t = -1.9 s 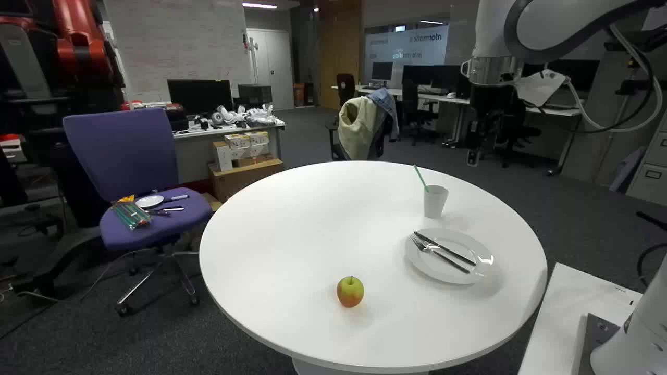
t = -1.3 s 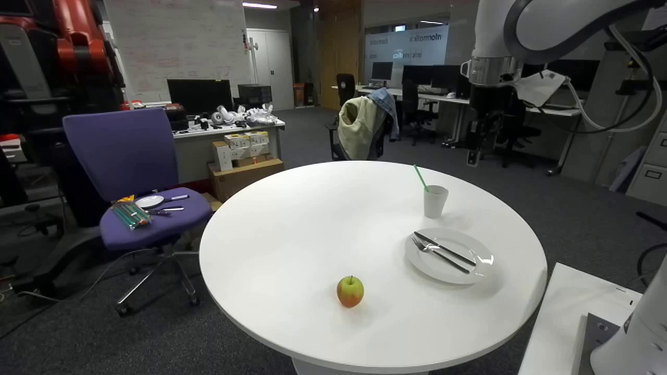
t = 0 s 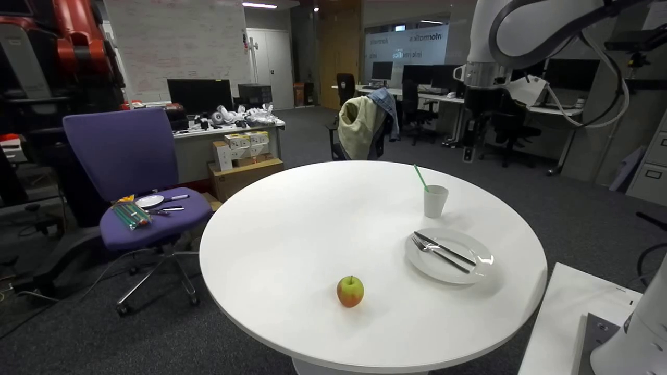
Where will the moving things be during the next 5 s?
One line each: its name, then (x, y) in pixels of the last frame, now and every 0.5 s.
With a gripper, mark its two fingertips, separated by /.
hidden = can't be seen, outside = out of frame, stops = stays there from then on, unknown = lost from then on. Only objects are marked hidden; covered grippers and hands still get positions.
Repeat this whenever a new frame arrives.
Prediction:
gripper: (478, 148)/(468, 162) (470, 150)/(461, 159) (468, 150)/(458, 159) (468, 160)/(458, 168) (468, 183)/(454, 193) (460, 199)/(447, 209) (459, 198)/(446, 209) (459, 208)/(447, 220) (461, 233)/(448, 246) (460, 239)/(451, 249) (456, 241)/(448, 250)

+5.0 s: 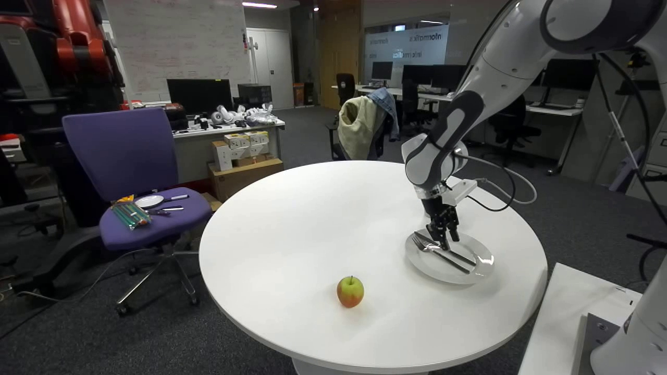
metal knife: (444, 248) (444, 248) (444, 248) (444, 248) (445, 248) (446, 245) (447, 242) (451, 237) (464, 229) (477, 221) (475, 221)
gripper: (456, 241)/(448, 250) (451, 239)/(441, 249) (450, 240)/(442, 249) (451, 242)/(442, 251) (448, 246)/(443, 252) (446, 248)/(445, 250) (446, 247)/(445, 248) (450, 236)/(449, 237) (465, 227)/(463, 228) (483, 221)/(481, 223) (475, 218)/(474, 220)

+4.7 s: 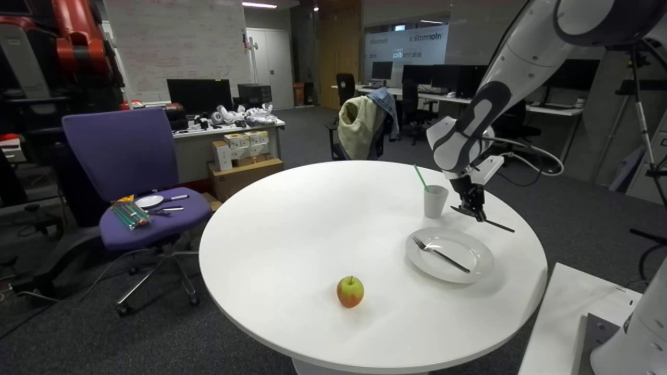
metal knife: (482, 219) (472, 222) (462, 226) (460, 229) stops
gripper: (483, 219)/(482, 221) (470, 220)/(469, 222) (464, 226)/(463, 227) (462, 231)/(461, 232) (460, 232)/(459, 233) (460, 227)/(455, 235) (460, 222)/(452, 235) (459, 218)/(450, 231) (456, 221)/(445, 232) (449, 232)/(439, 244) (441, 245)/(435, 261)

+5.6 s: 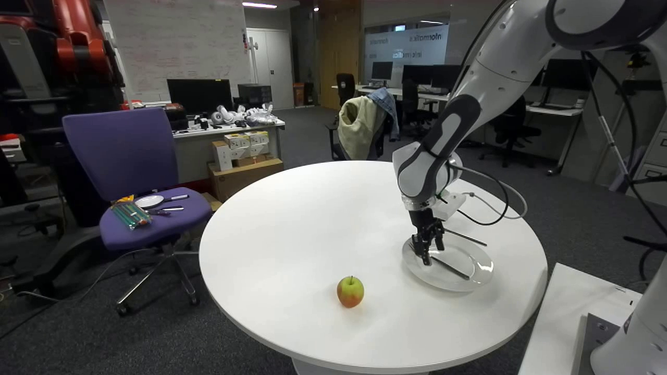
metal fork: (437, 260) (436, 260) (436, 260) (435, 259) (424, 259) (413, 269) (406, 279) (402, 280) (401, 283) stops
gripper: (441, 250)/(429, 264) (437, 253)/(425, 263) (432, 256)/(430, 258) (431, 256)/(430, 258) (418, 253)/(416, 255) (407, 267)/(405, 269) (399, 276)/(397, 278) (399, 278)/(397, 280) (396, 283)/(394, 284) (397, 278)/(387, 286) (398, 272)/(380, 286)

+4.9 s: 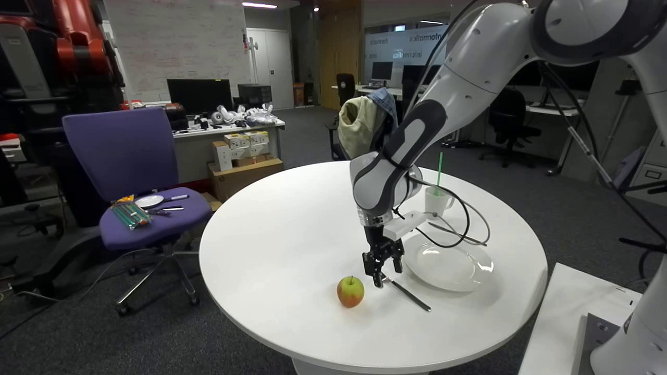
gripper: (398, 272)/(381, 287) (398, 273)/(381, 287) (407, 277)/(391, 292) (414, 281)/(399, 296) (417, 278)/(402, 292) (419, 276)/(403, 290) (412, 262)/(395, 277) (419, 230)/(402, 243) (466, 199)/(448, 210) stops

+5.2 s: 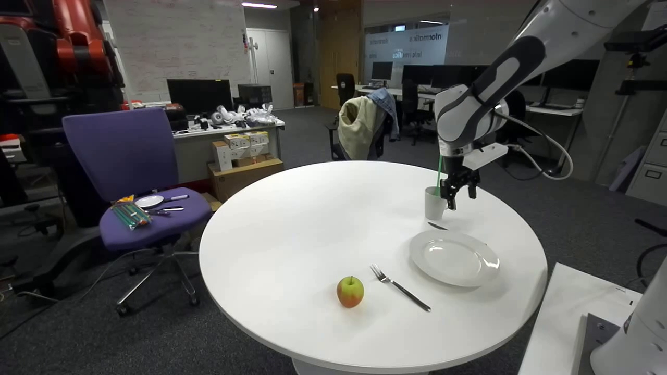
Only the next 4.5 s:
gripper: (472, 198)/(453, 209) (476, 195)/(460, 207) (475, 204)/(470, 211) (466, 217)/(459, 225) (458, 221)/(449, 226) (461, 215)/(449, 221) (465, 216)/(455, 222) (467, 224)/(458, 231) (467, 229)/(460, 236) (466, 231)/(462, 235)

